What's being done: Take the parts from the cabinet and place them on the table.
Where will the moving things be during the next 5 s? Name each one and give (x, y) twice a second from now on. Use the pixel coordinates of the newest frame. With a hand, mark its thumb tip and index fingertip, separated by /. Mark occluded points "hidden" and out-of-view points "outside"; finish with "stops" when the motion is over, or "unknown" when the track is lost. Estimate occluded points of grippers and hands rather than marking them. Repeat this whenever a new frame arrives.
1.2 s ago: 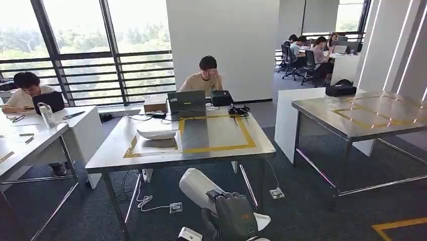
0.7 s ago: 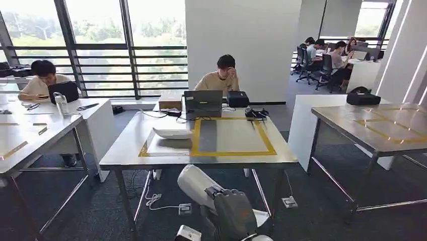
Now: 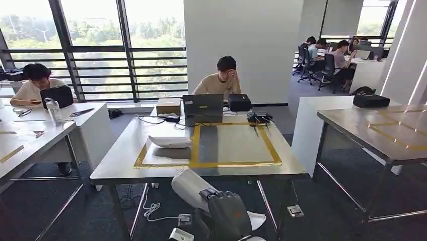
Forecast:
white curved plastic part: (212, 200) (216, 204) (220, 201) (222, 202) (218, 202) (219, 200) (218, 195) (247, 180) (280, 191) (286, 198) (264, 209)
right robot hand: (197, 210)/(202, 192) (201, 213)/(205, 196) (205, 209)/(210, 191) (207, 210)/(211, 192) (204, 210)/(208, 192) (204, 207)/(209, 189) (203, 200)/(207, 183) (225, 178)/(232, 160) (256, 181)/(262, 164) (261, 189)/(266, 174) (254, 164)/(257, 147)

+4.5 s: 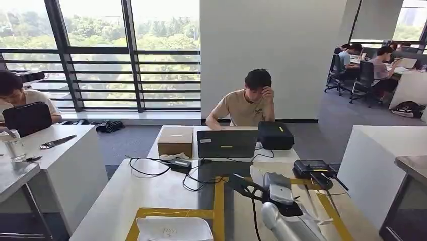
white curved plastic part: (286, 198) (264, 209) (243, 219) (235, 221) (240, 209) (237, 195) (235, 181) (232, 170) (234, 161) (234, 154) (230, 152)
right robot hand: (261, 189)/(266, 174) (254, 164)/(257, 147) (247, 138)/(249, 120) (258, 137)/(249, 104) (285, 162)/(260, 105) (292, 174)/(266, 107) (299, 185)/(272, 109) (294, 183)/(269, 111) (287, 223)/(278, 185) outside outside

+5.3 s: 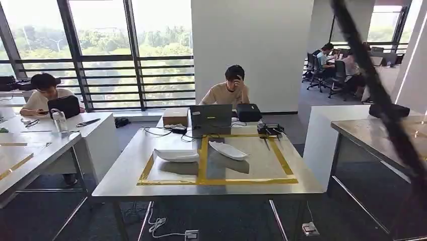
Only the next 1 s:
white curved plastic part: (228, 151) (228, 139) (226, 138)

